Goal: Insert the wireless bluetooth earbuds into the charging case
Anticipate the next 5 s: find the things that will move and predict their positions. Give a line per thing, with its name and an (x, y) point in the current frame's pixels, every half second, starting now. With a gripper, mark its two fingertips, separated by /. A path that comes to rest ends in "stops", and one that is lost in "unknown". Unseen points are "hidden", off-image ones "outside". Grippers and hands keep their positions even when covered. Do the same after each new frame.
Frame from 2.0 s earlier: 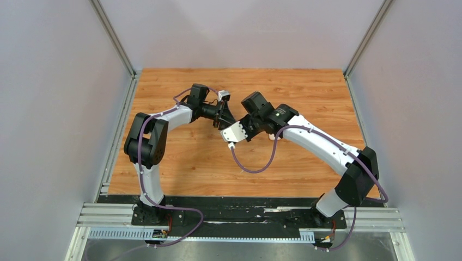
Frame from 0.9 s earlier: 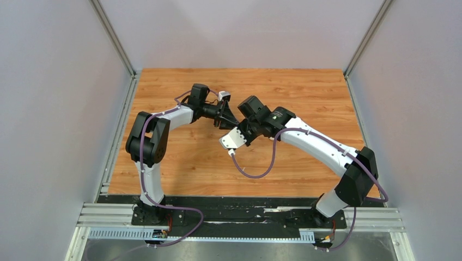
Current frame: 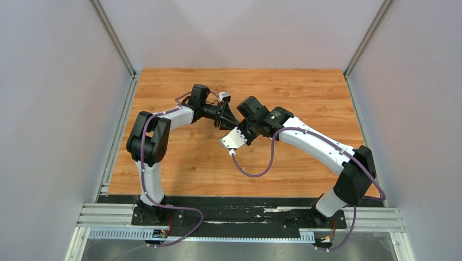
robot's left gripper: (240, 128)/(241, 125) (240, 128)/(241, 125) (240, 129)/(241, 126) (240, 128)/(241, 125) (230, 126)/(232, 125) (205, 128)/(208, 129) (195, 125)/(197, 126) stops
robot's right gripper: (248, 125)/(247, 124) (248, 128)/(246, 126) (247, 129)/(245, 125) (245, 131)/(244, 129) (262, 112)/(264, 109) (249, 115)/(253, 110) (245, 121)/(245, 114) (236, 123)/(236, 116) (230, 126)/(231, 120) stops

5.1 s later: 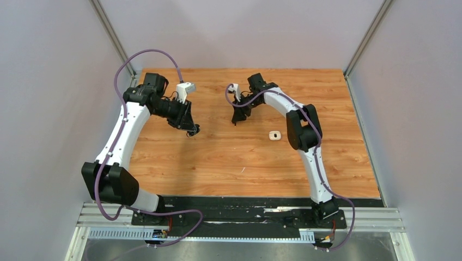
black charging case: (193, 131) (193, 132) (193, 132) (192, 132) (193, 132) (200, 130) (217, 126) (225, 128) (228, 128) stops
robot's left gripper: (193, 128)/(196, 129) (193, 129)/(195, 130) (193, 129)/(195, 130) (193, 129)/(195, 130) (193, 130)/(195, 131) (199, 126)/(201, 126) (222, 121)/(223, 120) (225, 125)/(226, 124) (228, 124)/(228, 123) stops
robot's right gripper: (233, 121)/(234, 117) (235, 122)/(235, 117) (234, 123)/(234, 119) (234, 123)/(234, 120) (233, 124)/(233, 122) (240, 115)/(240, 114) (229, 120)/(229, 119) (228, 119)/(228, 118) (231, 118)/(231, 117) (233, 121)/(233, 119) (233, 122)/(233, 121)

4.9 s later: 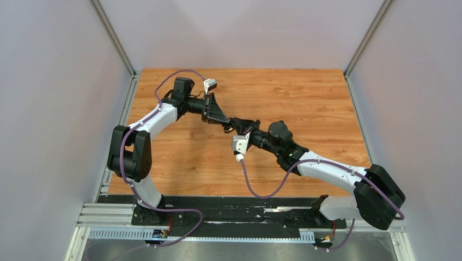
black charging case: (229, 127) (229, 127) (228, 126) (228, 126) (229, 127) (230, 128) (230, 127) (230, 121) (227, 120) (228, 117) (229, 115)
robot's left gripper: (229, 122)/(229, 121) (229, 122)/(230, 120) (229, 122)/(229, 120) (229, 121)/(230, 119) (230, 122)/(230, 120) (230, 122)/(230, 120) (230, 122)/(230, 120) (229, 118)/(229, 117) (228, 116)/(228, 117) (230, 113)/(229, 113) (229, 113)/(229, 114)
robot's right gripper: (233, 122)/(233, 121) (232, 123)/(233, 122) (232, 124)/(232, 122) (232, 123)/(232, 122) (233, 127)/(233, 125) (232, 128)/(232, 121) (236, 129)/(236, 118) (243, 119)/(247, 103) (242, 121)/(243, 113) (232, 122)/(231, 117) (231, 119)/(231, 116)

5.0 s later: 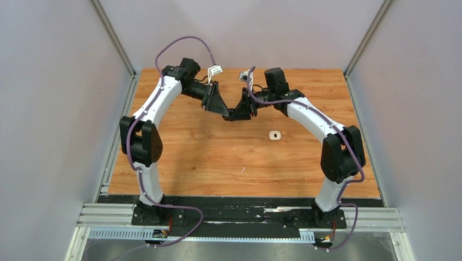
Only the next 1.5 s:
black charging case: (230, 115) (235, 117) (244, 127) (250, 132)
robot's left gripper: (229, 113)/(229, 115) (218, 103)/(225, 110) (208, 113)/(217, 115) (209, 111)/(218, 112)
robot's right gripper: (230, 118)/(231, 116) (236, 120)/(238, 120) (247, 133)/(250, 135) (258, 120)/(271, 128)

